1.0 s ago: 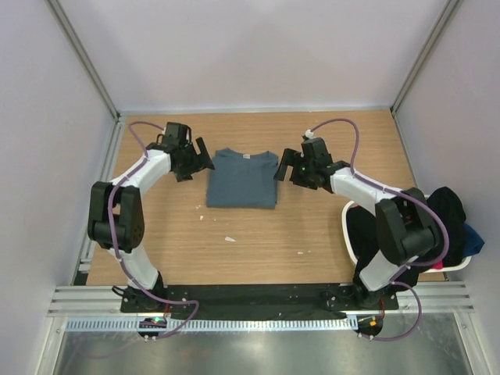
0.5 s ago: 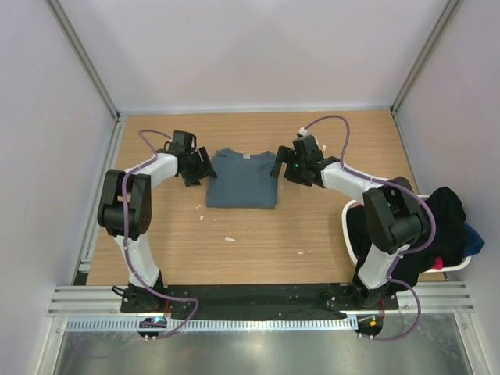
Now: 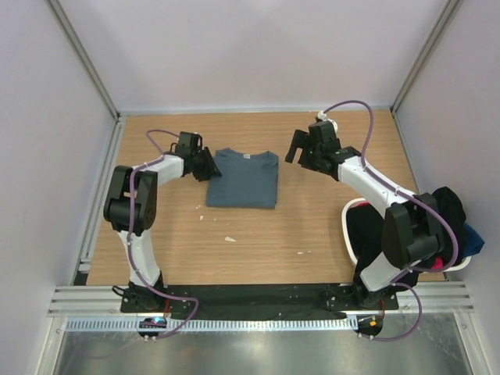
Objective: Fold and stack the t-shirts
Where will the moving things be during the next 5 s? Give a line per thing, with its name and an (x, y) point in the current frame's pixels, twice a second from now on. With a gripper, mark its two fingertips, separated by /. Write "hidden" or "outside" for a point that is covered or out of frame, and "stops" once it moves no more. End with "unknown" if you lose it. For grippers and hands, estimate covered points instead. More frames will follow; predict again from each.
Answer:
folded slate-blue t-shirt: (243, 179) (237, 176) (206, 167) (192, 161) (238, 165) (282, 168) (294, 161) (310, 153) (346, 140) (374, 137) (376, 137)
robot's left gripper: (215, 177)/(221, 174) (216, 172)/(216, 172) (179, 161)/(179, 161) (161, 156)/(161, 156) (196, 155)/(196, 155) (259, 170)/(261, 169) (197, 160)/(218, 148) (175, 165)/(201, 155) (167, 170)/(194, 161) (165, 169)/(192, 160) (158, 164)/(186, 155)
robot's right gripper: (287, 158)/(311, 165) (298, 160)/(323, 168) (308, 159)/(334, 167) (310, 152)/(336, 160) (312, 146)/(338, 154) (301, 146)/(325, 153) (272, 180)/(296, 181) (302, 153)/(324, 158) (336, 142)/(359, 145) (363, 139)/(387, 141) (365, 130)/(390, 131)

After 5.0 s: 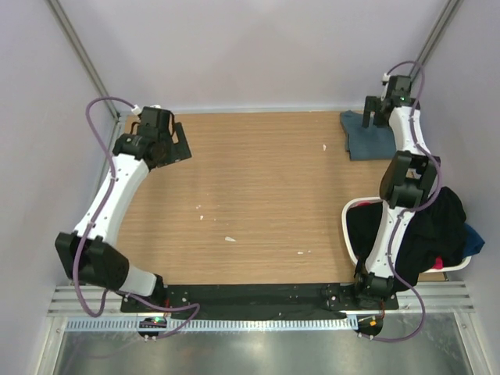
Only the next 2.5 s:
robot's left gripper: (157, 164)/(185, 155) (154, 181)/(180, 168) (160, 188)/(186, 176) (159, 175)/(184, 163) (161, 157)/(188, 149) (162, 166)/(189, 157)
robot's right gripper: (366, 126)/(392, 128) (365, 118)/(392, 126) (366, 143)/(392, 154) (368, 134)/(391, 148) (382, 119)/(407, 134) (387, 129)/(414, 144)

